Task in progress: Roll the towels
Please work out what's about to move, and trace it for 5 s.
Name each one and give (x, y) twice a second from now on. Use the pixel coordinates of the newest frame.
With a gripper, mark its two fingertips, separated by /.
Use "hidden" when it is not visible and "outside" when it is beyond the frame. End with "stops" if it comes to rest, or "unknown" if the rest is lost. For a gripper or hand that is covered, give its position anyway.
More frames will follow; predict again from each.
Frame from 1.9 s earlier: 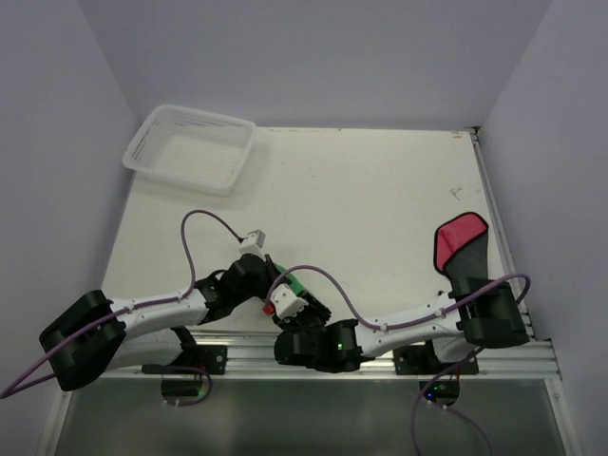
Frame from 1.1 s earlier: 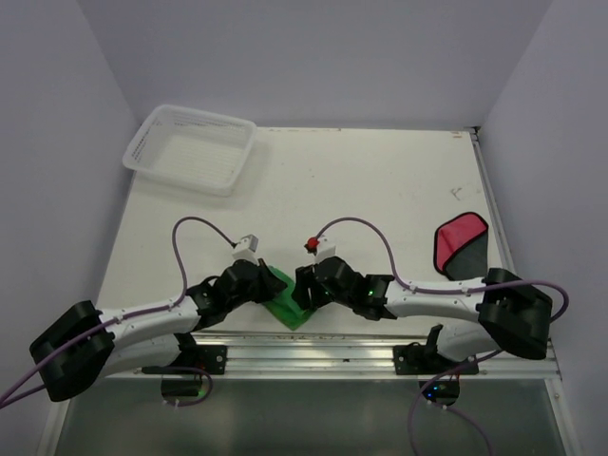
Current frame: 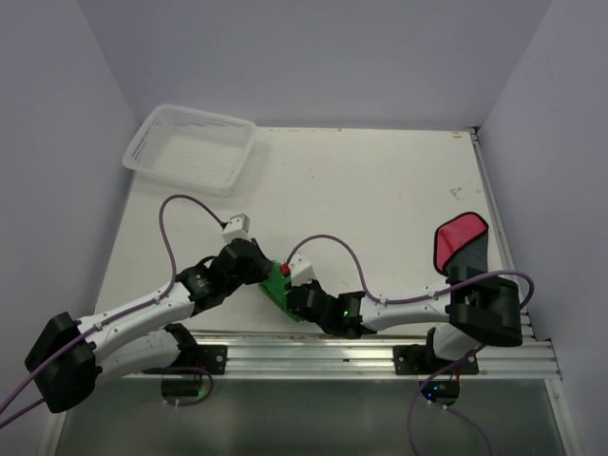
green towel: (285, 291) (286, 289) (287, 293) (285, 294) (281, 296) (276, 298) (266, 294) (265, 292) (268, 293) stops
robot's left gripper: (269, 264)/(272, 264) (271, 260)/(274, 260) (271, 273)/(274, 273) (270, 276)/(273, 275) (270, 275)/(273, 275) (265, 276)/(273, 274) (251, 268)/(277, 260) (242, 289)/(270, 279) (248, 296)/(273, 287) stops
robot's right gripper: (295, 295)/(299, 293) (291, 299)/(294, 296) (288, 302)/(294, 295) (280, 303)/(294, 290) (291, 306)/(308, 293) (288, 309)/(294, 304) (283, 309)/(287, 306) (276, 307)/(280, 305) (274, 310)/(278, 308) (273, 310)/(277, 308) (270, 313)/(273, 310)

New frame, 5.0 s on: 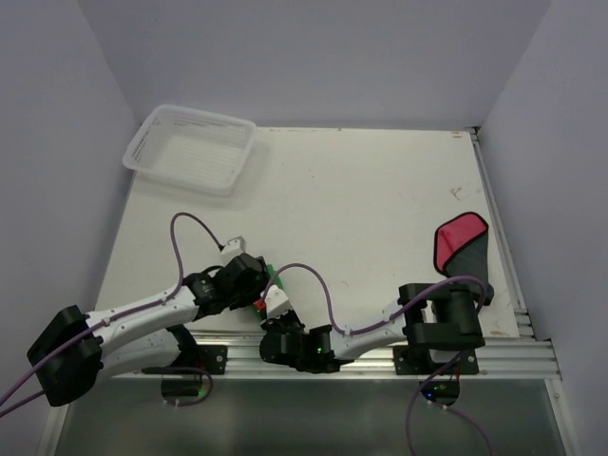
green towel: (270, 295) (269, 297) (268, 299) (263, 288) (240, 221) (193, 127) (203, 159) (213, 155) stops
robot's left gripper: (251, 297)/(276, 289) (254, 297)/(279, 290) (263, 293)/(274, 291) (252, 276)/(263, 274) (229, 194)/(241, 191) (176, 116)/(187, 112) (200, 167)/(208, 163) (204, 161)/(218, 152) (202, 161)/(223, 148) (193, 155)/(217, 142) (181, 134)/(208, 121)
robot's right gripper: (270, 313)/(274, 310) (270, 314)/(273, 311) (270, 315)/(282, 307) (290, 310)/(309, 299) (304, 300)/(324, 290) (321, 278)/(341, 270) (327, 280)/(346, 273) (324, 282)/(343, 275) (322, 282)/(340, 275) (318, 277)/(340, 270) (320, 267)/(347, 259)

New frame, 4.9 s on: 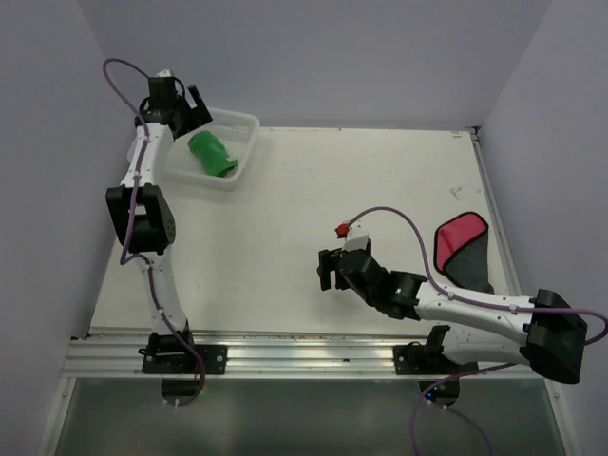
red and grey towel: (464, 255) (464, 255) (464, 255) (464, 255) (459, 252) (395, 235) (341, 237) (339, 237) (337, 236) (336, 237) (336, 241)
robot's left gripper: (184, 132)/(210, 119) (174, 134)/(204, 122) (220, 190)/(252, 187) (239, 214)/(270, 219) (239, 215)/(270, 220) (237, 217)/(268, 222) (237, 217)/(269, 222) (239, 219)/(271, 224) (240, 220)/(271, 226) (242, 221)/(273, 226) (260, 215)/(290, 216)
robot's right gripper: (319, 269)/(345, 261) (332, 256)/(362, 250) (379, 228)/(410, 232) (436, 245)/(454, 254) (435, 249)/(442, 254) (375, 245)/(376, 245) (325, 251)/(337, 252) (332, 260)/(339, 259) (334, 259)/(335, 259) (328, 244)/(328, 244) (337, 253)/(337, 253)

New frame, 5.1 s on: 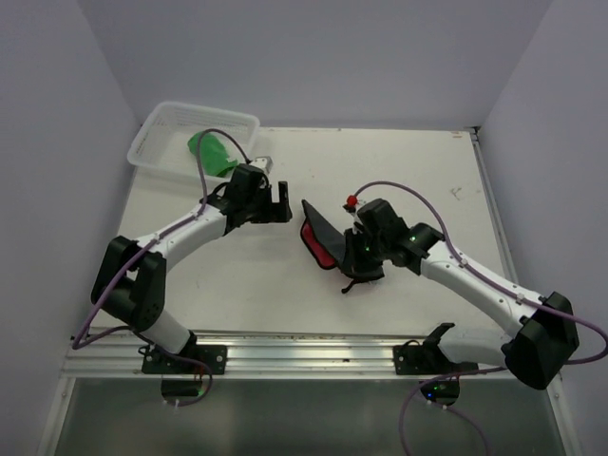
red and grey towel: (337, 245) (334, 252) (331, 258) (330, 258) (316, 205) (300, 214) (294, 248) (296, 236) (301, 203) (295, 188) (297, 234)
robot's left gripper: (262, 215)/(291, 215) (267, 242)/(294, 239) (283, 240)/(300, 239) (290, 239)/(290, 239) (286, 177)/(286, 177) (255, 193)/(255, 193) (243, 261)/(243, 261) (242, 253)/(242, 253) (255, 147)/(255, 147) (242, 216)/(242, 216) (237, 263)/(237, 263)
robot's right gripper: (343, 269)/(343, 269) (346, 291)/(346, 291) (343, 293)/(343, 293) (347, 290)/(347, 290) (348, 217)/(348, 217) (340, 224)/(340, 224) (338, 285)/(338, 285) (344, 275)/(344, 275) (350, 180)/(350, 180) (345, 226)/(345, 226) (343, 283)/(343, 283)

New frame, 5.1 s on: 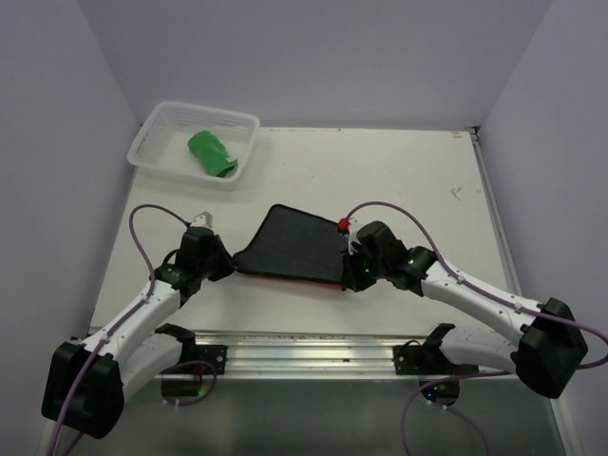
red and grey towel: (297, 246) (297, 248) (297, 251) (299, 246) (304, 238) (304, 238) (305, 238) (307, 237) (308, 237) (309, 234) (309, 232)
robot's left gripper: (237, 264)/(237, 264) (237, 262)/(237, 262) (235, 264)/(235, 264) (239, 246)/(239, 246) (250, 214)/(250, 214) (259, 205)/(260, 205) (260, 209)/(261, 208) (267, 199)/(268, 199) (259, 202)/(273, 197) (254, 206)/(269, 201) (251, 219)/(263, 215)
robot's right gripper: (343, 282)/(343, 282) (343, 284)/(343, 284) (342, 296)/(342, 296) (343, 284)/(343, 284) (347, 264)/(347, 264) (354, 254)/(354, 254) (353, 254)/(353, 254) (353, 254)/(353, 254) (356, 253)/(356, 253) (356, 243)/(356, 243) (348, 231)/(363, 231)

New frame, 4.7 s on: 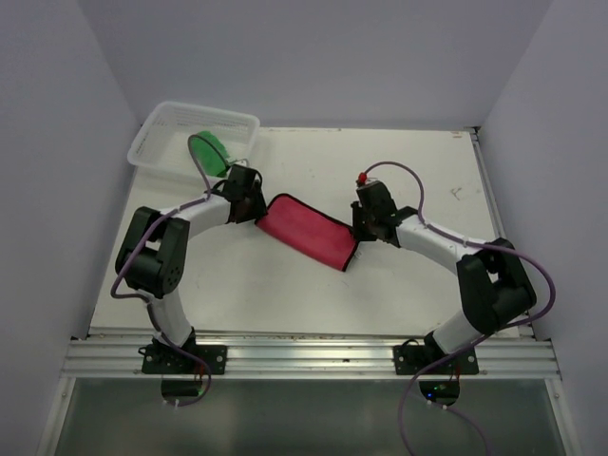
red and grey towel: (309, 232) (309, 232) (310, 236) (306, 248) (302, 257) (303, 257) (304, 257) (306, 256) stops
robot's left gripper: (251, 216)/(265, 212) (253, 220)/(261, 218) (257, 234)/(262, 233) (256, 264)/(260, 263) (245, 275)/(252, 273) (253, 271)/(256, 270) (261, 277)/(262, 277) stops
robot's right gripper: (353, 235)/(356, 234) (351, 229)/(369, 228) (358, 226)/(377, 225) (361, 238)/(380, 238) (356, 255)/(363, 255) (308, 268)/(313, 268) (294, 275)/(299, 275) (293, 275)/(301, 275) (320, 259)/(329, 259) (335, 256)/(347, 257) (346, 252)/(358, 254)

